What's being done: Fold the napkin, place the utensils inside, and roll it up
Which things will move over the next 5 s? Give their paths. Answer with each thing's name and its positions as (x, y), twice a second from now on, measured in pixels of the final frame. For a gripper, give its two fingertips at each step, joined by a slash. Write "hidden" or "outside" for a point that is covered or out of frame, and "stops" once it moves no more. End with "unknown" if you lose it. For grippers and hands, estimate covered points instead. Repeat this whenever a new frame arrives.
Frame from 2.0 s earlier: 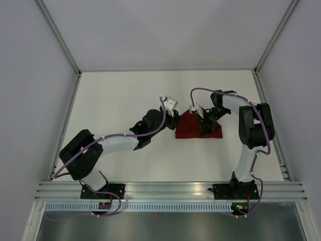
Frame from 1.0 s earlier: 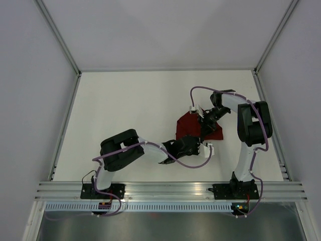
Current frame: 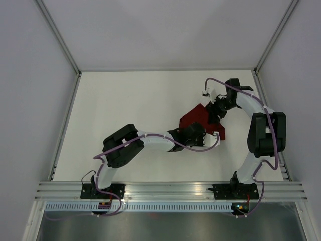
dark red napkin: (202, 125) (202, 125) (198, 123) (196, 119) (196, 118) (197, 118) (197, 118) (197, 117) (197, 116) (197, 115) (198, 121)
robot's left gripper: (201, 137)/(201, 137) (198, 142)/(198, 142) (198, 140)/(198, 140) (197, 134)/(197, 134) (196, 130)/(196, 130) (178, 97)/(178, 97) (170, 89)/(170, 89) (169, 86)/(169, 86) (169, 87)/(169, 87) (176, 98)/(176, 98) (196, 132)/(196, 135)
robot's right gripper: (208, 122)/(212, 116) (217, 123)/(221, 120) (216, 124)/(217, 123) (209, 120)/(212, 118) (214, 113)/(218, 109) (213, 118)/(217, 112) (198, 128)/(201, 119) (195, 132)/(197, 122) (196, 128)/(196, 126) (196, 125)/(197, 124) (197, 131)/(197, 130)

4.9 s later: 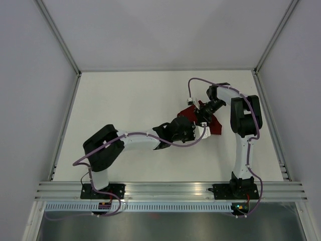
dark red napkin: (198, 120) (199, 122) (199, 122) (199, 122) (199, 122) (199, 122) (199, 122) (200, 121) (201, 126) (201, 131) (201, 131)
robot's left gripper: (196, 130)/(197, 133) (195, 135)/(195, 139) (193, 131)/(194, 138) (191, 128)/(191, 135) (190, 124)/(191, 134) (196, 126)/(197, 134) (194, 129)/(194, 134) (195, 131)/(195, 132) (197, 137)/(197, 138) (197, 140)/(197, 141) (197, 141)/(197, 141)
robot's right gripper: (197, 131)/(197, 129) (197, 132)/(197, 131) (197, 132)/(197, 131) (197, 133)/(197, 131) (197, 133)/(197, 132) (197, 133)/(197, 132) (197, 133)/(197, 132) (197, 130)/(199, 126) (211, 112)/(218, 109) (221, 118)/(227, 116) (218, 133)/(224, 130)

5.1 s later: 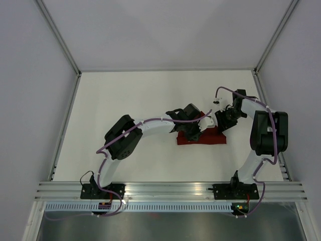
robot's left gripper: (197, 141)/(197, 141) (196, 141)/(197, 142) (196, 142)/(196, 142) (195, 142)/(195, 143) (194, 144)/(194, 144) (194, 143)/(194, 144) (194, 143)/(194, 143) (192, 140)/(194, 141) (180, 112)/(182, 112) (177, 114)/(181, 117) (193, 133)/(195, 141)
robot's right gripper: (218, 132)/(222, 130) (213, 127)/(213, 127) (211, 124)/(211, 124) (210, 117)/(214, 115) (219, 114)/(223, 107) (203, 145)/(204, 135) (199, 148)/(199, 138) (199, 143)/(199, 140) (199, 140)/(200, 137) (200, 137)/(200, 136) (200, 137)/(200, 136)

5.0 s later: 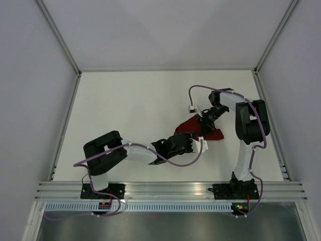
dark red napkin: (199, 130) (199, 130) (199, 131) (200, 133) (201, 135) (201, 138) (201, 138) (201, 138) (200, 135) stops
robot's left gripper: (193, 133)/(195, 141) (196, 135)/(197, 144) (197, 137)/(197, 137) (197, 142)/(197, 142) (199, 146)/(199, 146) (199, 145)/(199, 145) (199, 144)/(199, 144) (199, 143)/(199, 144) (197, 139)/(199, 142) (178, 115)/(183, 116) (180, 116)/(187, 122)
robot's right gripper: (200, 137)/(200, 136) (200, 137)/(200, 136) (200, 137)/(200, 134) (209, 111)/(215, 105) (223, 116)/(231, 109) (220, 139)/(224, 129) (206, 148)/(208, 136) (204, 148)/(206, 138) (204, 141)/(204, 139) (203, 137)/(204, 135) (203, 136)/(203, 135)

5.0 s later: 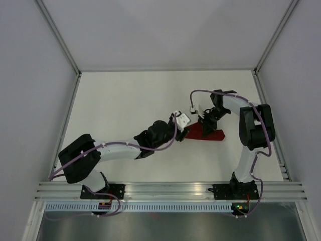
robot's left gripper: (185, 119)/(191, 127) (195, 136)/(196, 146) (197, 133)/(197, 142) (197, 137)/(197, 138) (199, 141)/(199, 142) (199, 139)/(199, 140) (197, 139)/(198, 140) (195, 140)/(196, 142) (189, 134)/(193, 136) (164, 111)/(169, 113) (172, 115)/(179, 121)
robot's right gripper: (203, 136)/(203, 135) (202, 138)/(202, 137) (202, 139)/(202, 138) (202, 137)/(203, 131) (226, 105)/(235, 98) (220, 133)/(227, 119) (207, 149)/(210, 134) (203, 144)/(204, 136) (202, 140)/(203, 137) (203, 137)/(203, 135) (202, 135)/(202, 133)

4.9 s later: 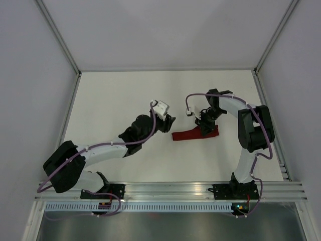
robot's left gripper: (168, 112)/(175, 117) (189, 134)/(192, 143) (195, 130)/(196, 138) (194, 132)/(195, 137) (194, 133)/(194, 133) (194, 134)/(194, 134) (196, 135)/(196, 135) (196, 137)/(196, 137) (192, 137)/(193, 140) (180, 124)/(183, 126) (163, 111)/(168, 114)
robot's right gripper: (202, 135)/(202, 133) (202, 135)/(202, 133) (202, 135)/(202, 133) (201, 135)/(201, 132) (198, 132)/(202, 124) (212, 119)/(221, 109) (205, 143)/(209, 130) (203, 144)/(206, 132) (204, 142)/(205, 136) (203, 141)/(203, 135) (203, 138)/(203, 134)

